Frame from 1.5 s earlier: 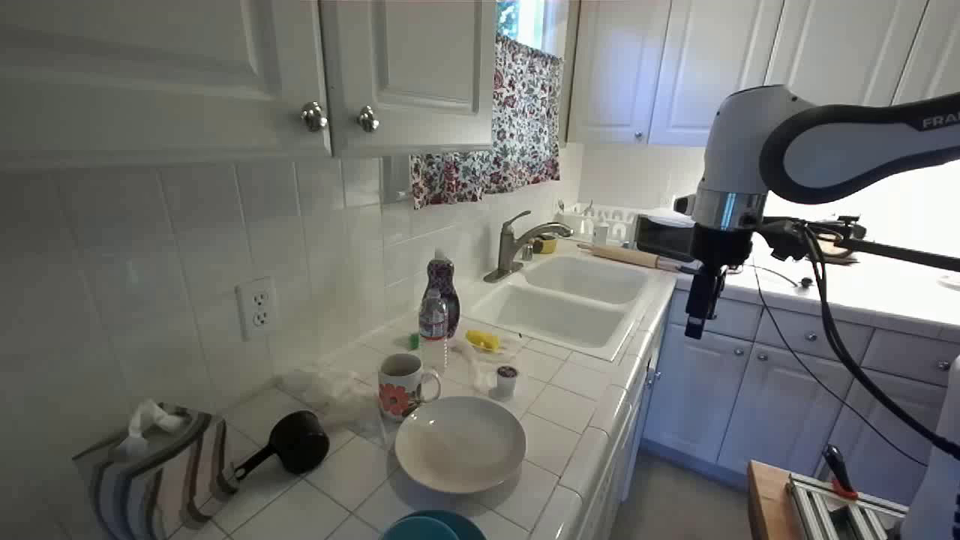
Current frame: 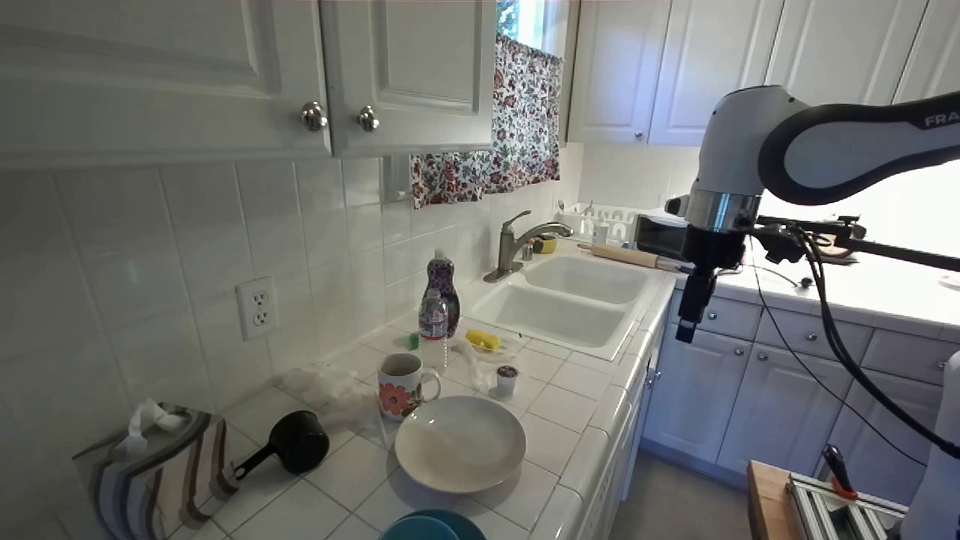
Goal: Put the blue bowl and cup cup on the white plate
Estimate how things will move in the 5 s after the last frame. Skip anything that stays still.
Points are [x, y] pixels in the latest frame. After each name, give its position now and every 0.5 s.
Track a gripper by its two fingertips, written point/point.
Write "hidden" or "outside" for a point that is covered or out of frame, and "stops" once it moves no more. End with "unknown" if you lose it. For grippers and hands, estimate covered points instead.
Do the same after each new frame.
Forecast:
gripper: [692, 320]/[682, 339] [646, 343]/[638, 357] [592, 391]/[583, 409] [534, 434]/[520, 460] [519, 442]/[504, 470] [520, 448]/[506, 478] [508, 479]/[495, 514] [485, 500]/[472, 531] [468, 512]/[459, 530] [459, 518]/[458, 520] [458, 514]/[457, 516]

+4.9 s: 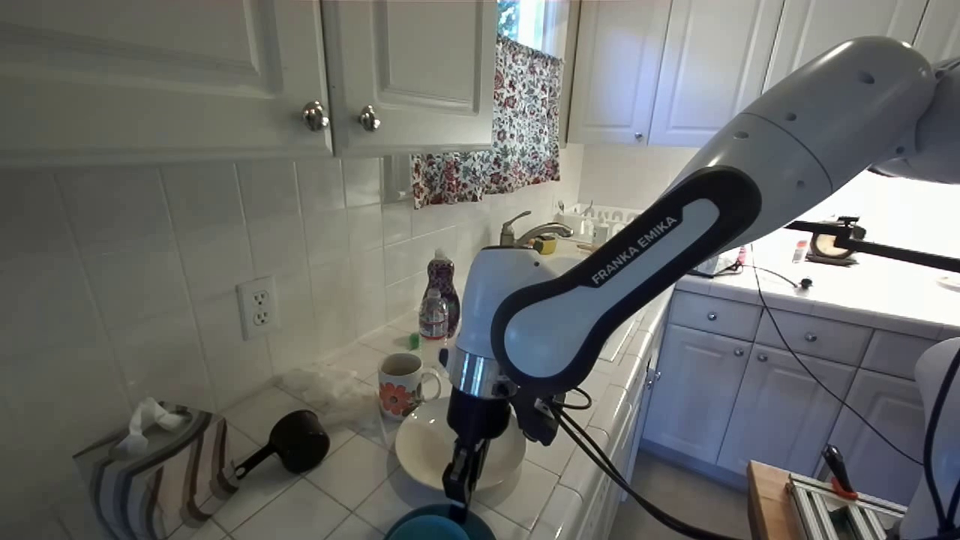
blue bowl: [441, 537] [434, 517] [438, 481] [458, 430] [466, 417] [471, 417] [471, 423] [466, 429] [461, 436] stops
blue cup: [429, 537] [424, 515] [432, 475] [453, 420] [462, 407] [467, 408] [466, 414] [461, 420] [454, 428] stops
gripper: [458, 515]/[457, 516] [458, 494]/[457, 496] [463, 448]/[462, 449] [490, 402]/[488, 403] [501, 392]/[499, 392] [506, 405]/[504, 405] [505, 410]/[503, 410] [501, 415]/[499, 415] [498, 420]/[491, 420] [507, 412]/[479, 411] [541, 388]/[507, 394]

